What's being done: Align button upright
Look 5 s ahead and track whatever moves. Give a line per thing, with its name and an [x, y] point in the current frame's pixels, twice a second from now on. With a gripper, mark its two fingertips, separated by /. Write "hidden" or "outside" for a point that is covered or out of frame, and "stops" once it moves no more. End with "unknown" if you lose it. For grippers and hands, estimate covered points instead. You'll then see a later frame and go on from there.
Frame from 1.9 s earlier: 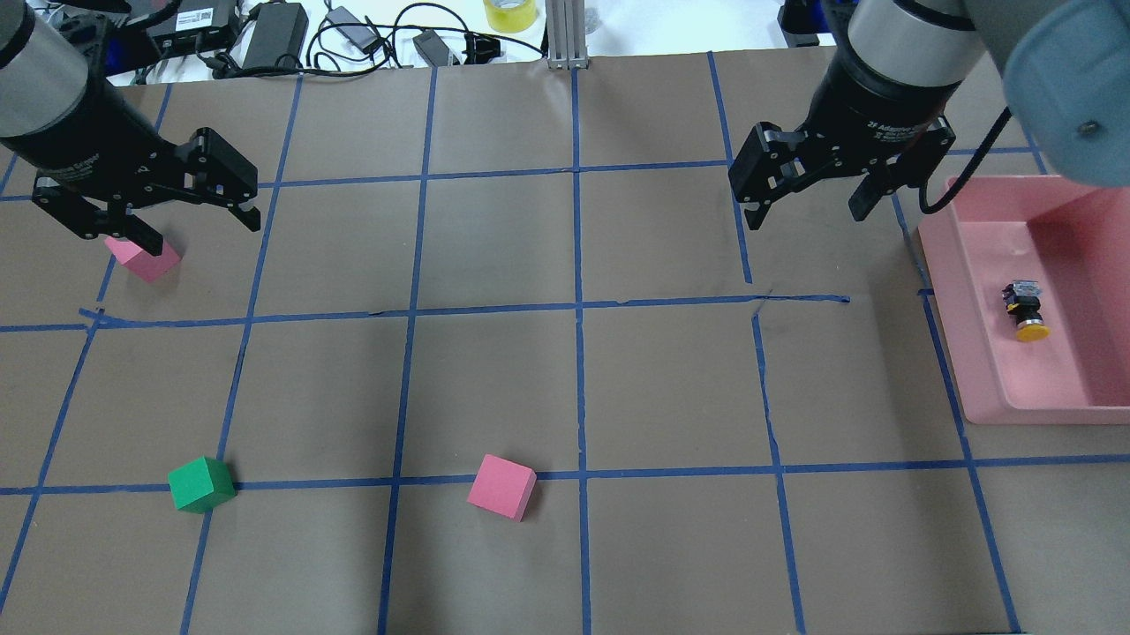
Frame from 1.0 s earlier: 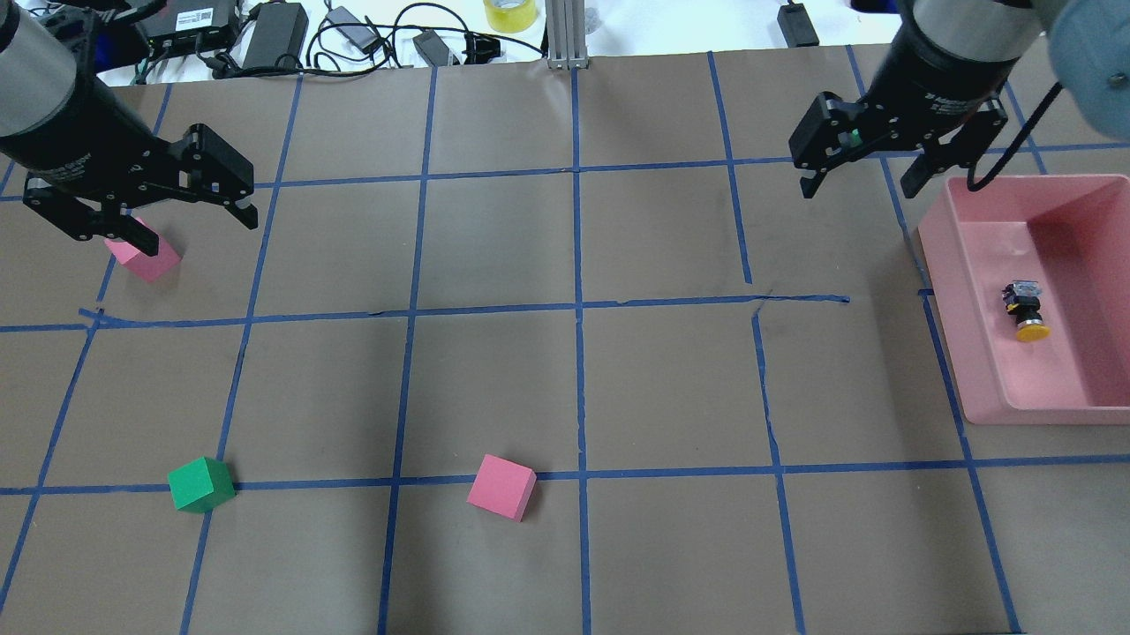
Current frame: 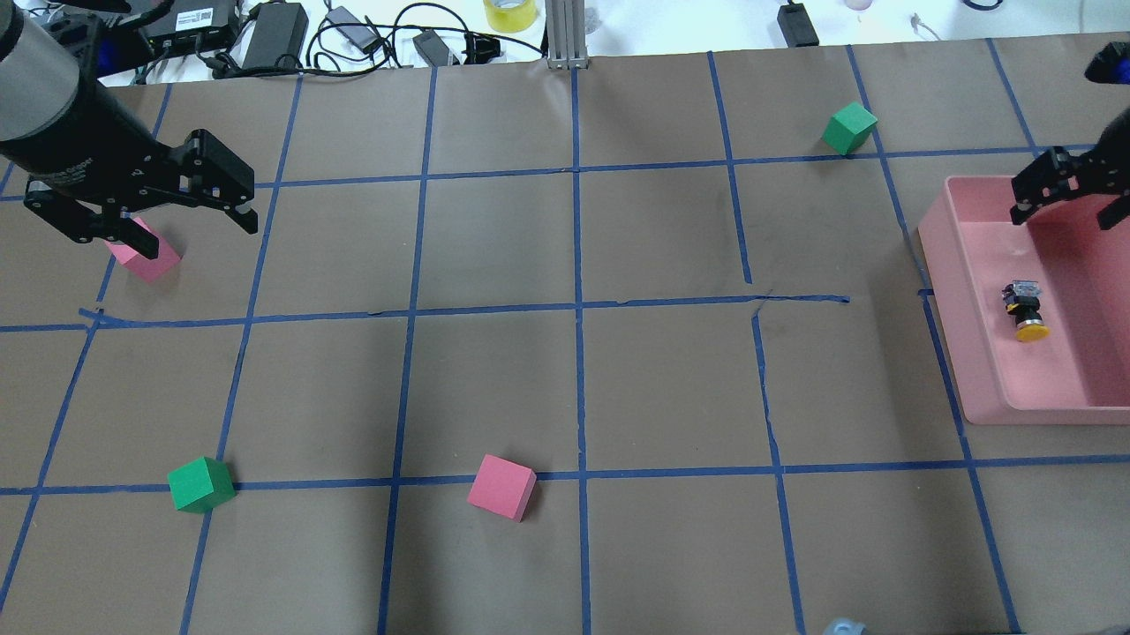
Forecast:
robot's left gripper: [159, 250]/[251, 226] [161, 246]/[252, 221] [163, 250]/[255, 226] [163, 252]/[255, 229] [164, 253]/[256, 230] [168, 251]/[259, 228] [202, 249]/[296, 235] [190, 260]/[289, 251] [192, 270]/[290, 261] stops
robot's right gripper: [1018, 215]/[1099, 220] [1026, 263]/[1104, 270] [1018, 274]/[1094, 281] [1015, 276]/[1091, 283] [1012, 277]/[1087, 284] [1010, 279]/[1084, 286] [1011, 282]/[1084, 291] [1011, 288]/[1083, 297] [1007, 291]/[1078, 301] stops

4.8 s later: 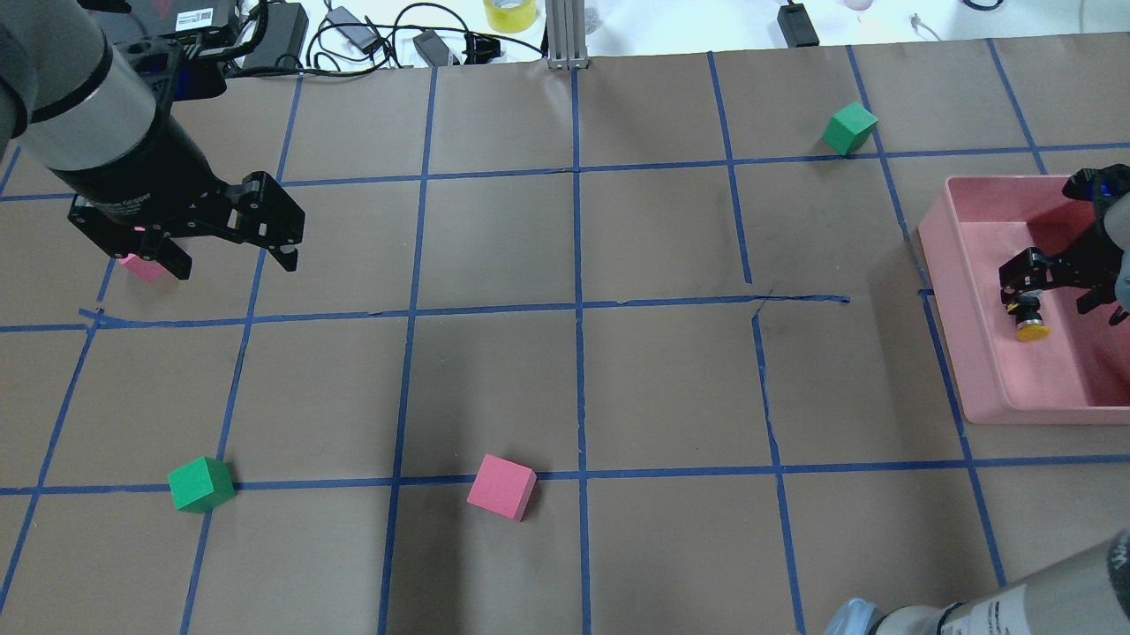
yellow and black push button: [1026, 310] [1026, 310] [1026, 310] [1026, 310] [1026, 310] [1026, 310] [1026, 310] [1033, 309] [1054, 265] [1052, 212] [880, 201]
robot's right gripper: [1009, 296]/[1080, 306] [1009, 294]/[1080, 300] [1001, 296]/[1068, 297] [998, 297]/[1064, 297] [994, 296]/[1060, 296] [991, 299]/[1055, 298] [994, 302]/[1043, 302] [1007, 301]/[1036, 300] [1045, 266]/[1076, 265] [1026, 203]/[1060, 200] [844, 187]/[878, 186]

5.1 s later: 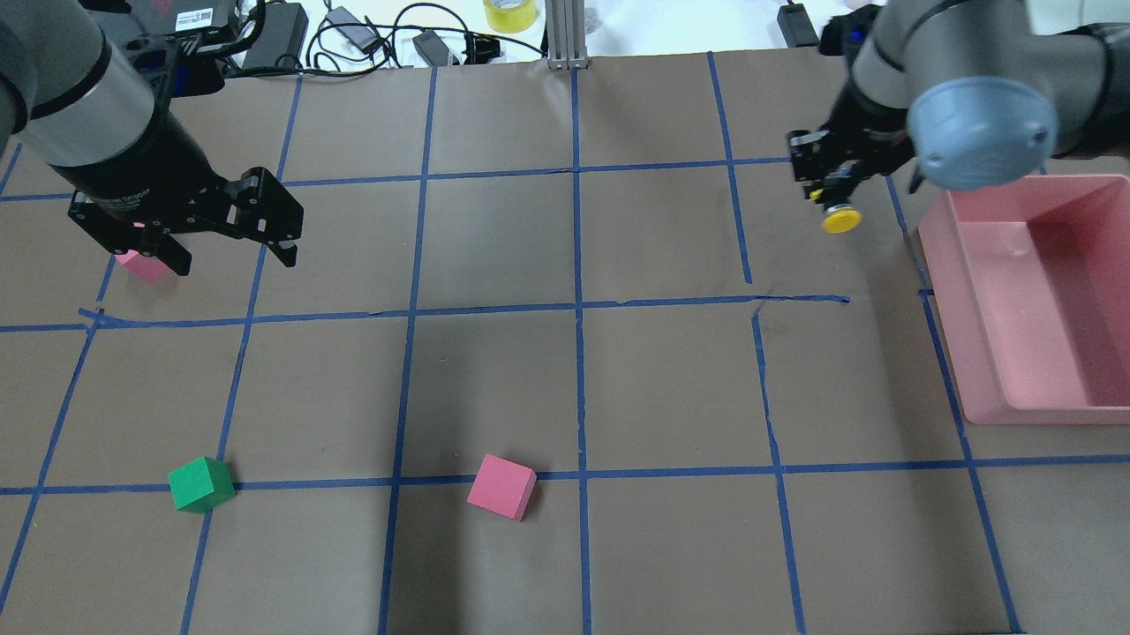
yellow and black push button: [835, 203] [650, 251] [593, 276] [565, 294] [559, 306] stops
robot's left gripper: [191, 267]/[289, 258] [192, 267]/[289, 258] [191, 267]/[289, 258] [191, 268]/[288, 259] [193, 268]/[290, 259] [192, 269]/[289, 260] [193, 269]/[290, 260] [194, 269]/[291, 260] [195, 266]/[291, 260] [204, 265]/[297, 262] [259, 275]/[342, 272]
robot's right gripper: [790, 196]/[824, 194] [628, 239]/[658, 239] [555, 279]/[582, 278] [544, 291]/[571, 289] [534, 288]/[583, 284] [593, 215]/[666, 206] [751, 149]/[846, 144] [775, 133]/[873, 129] [790, 129]/[889, 124] stops

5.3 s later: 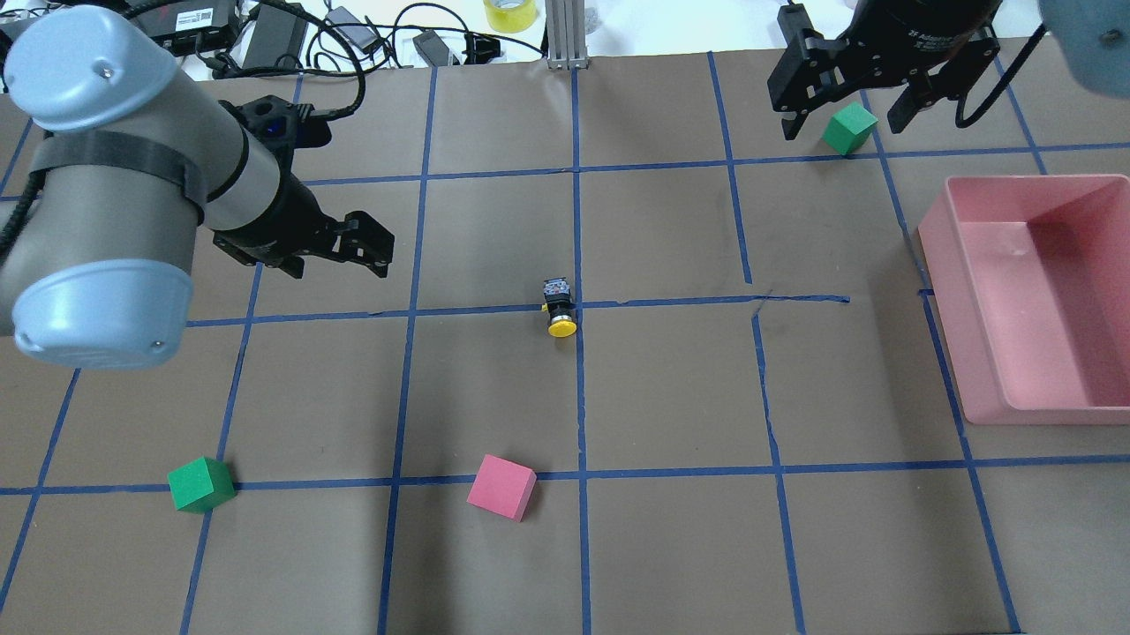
yellow and black push button: [560, 307] [560, 307] [560, 307] [560, 307] [560, 307] hidden hidden [567, 293] [569, 304] [574, 311] [587, 301]
robot's left gripper: [299, 271]/[377, 268] [356, 257]/[430, 253] [431, 294]/[501, 285] [475, 329]/[543, 315] [509, 323]/[574, 313] [523, 323]/[584, 320] [533, 316]/[583, 314] [555, 301]/[576, 300] [558, 313]/[579, 307] [566, 320]/[578, 301] [581, 315]/[586, 294]

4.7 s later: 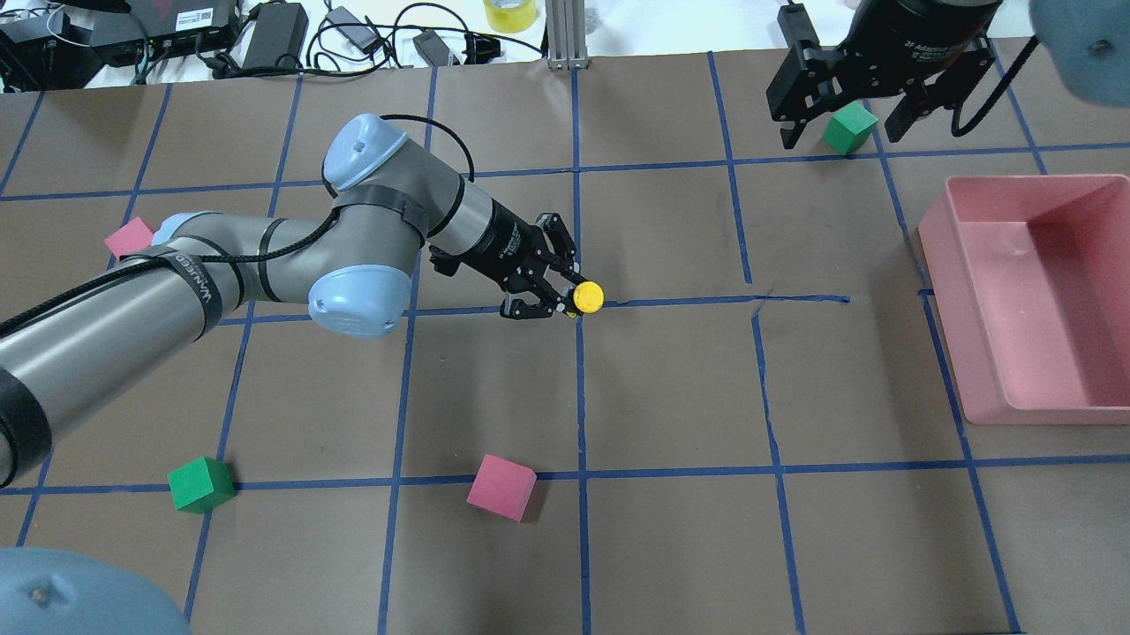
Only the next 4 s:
yellow and black push button: [584, 300] [586, 306] [576, 332] [576, 338] [570, 345] stops
robot's left gripper: [575, 309]/[583, 288] [575, 326]/[580, 304] [571, 340]/[575, 319] [571, 351]/[575, 330] [566, 357]/[574, 325] [524, 334]/[542, 275] [400, 274]/[447, 223] [252, 201]/[330, 176] [214, 190]/[300, 175]

